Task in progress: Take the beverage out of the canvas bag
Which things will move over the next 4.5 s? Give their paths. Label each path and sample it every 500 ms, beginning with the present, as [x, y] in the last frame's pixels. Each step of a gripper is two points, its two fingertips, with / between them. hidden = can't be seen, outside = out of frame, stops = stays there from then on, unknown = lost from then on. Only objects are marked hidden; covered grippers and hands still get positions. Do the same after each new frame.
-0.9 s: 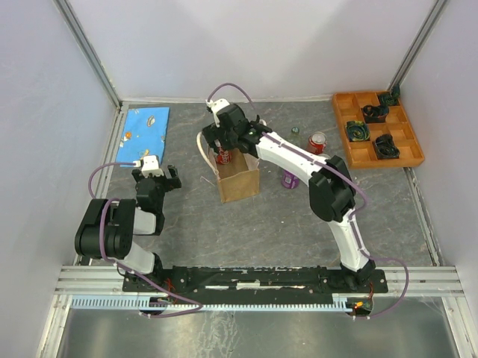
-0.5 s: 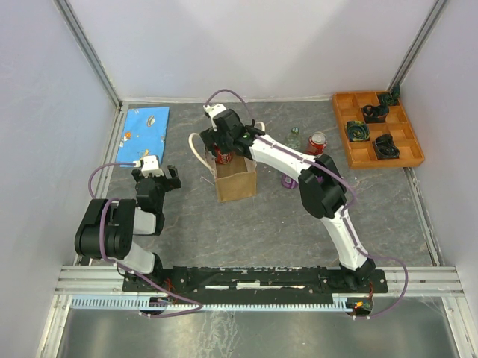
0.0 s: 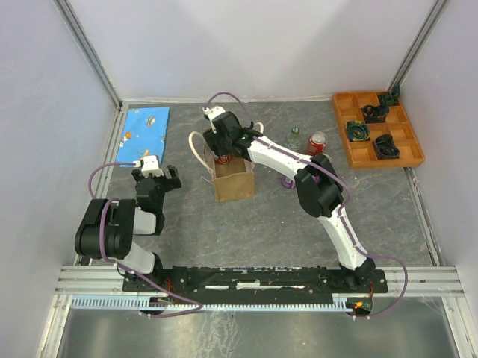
red cola can: [222, 153] [226, 151] [238, 133] hidden hidden hidden [310, 192] stops
robot's right gripper: [215, 151]/[229, 142] [217, 149]/[231, 139] [232, 129]/[250, 118] [295, 148]/[317, 141] [307, 182]/[328, 177] [300, 185]/[319, 182] [301, 190]/[320, 188] [300, 189]/[325, 188] [338, 155]/[367, 160] [376, 159]/[401, 172]

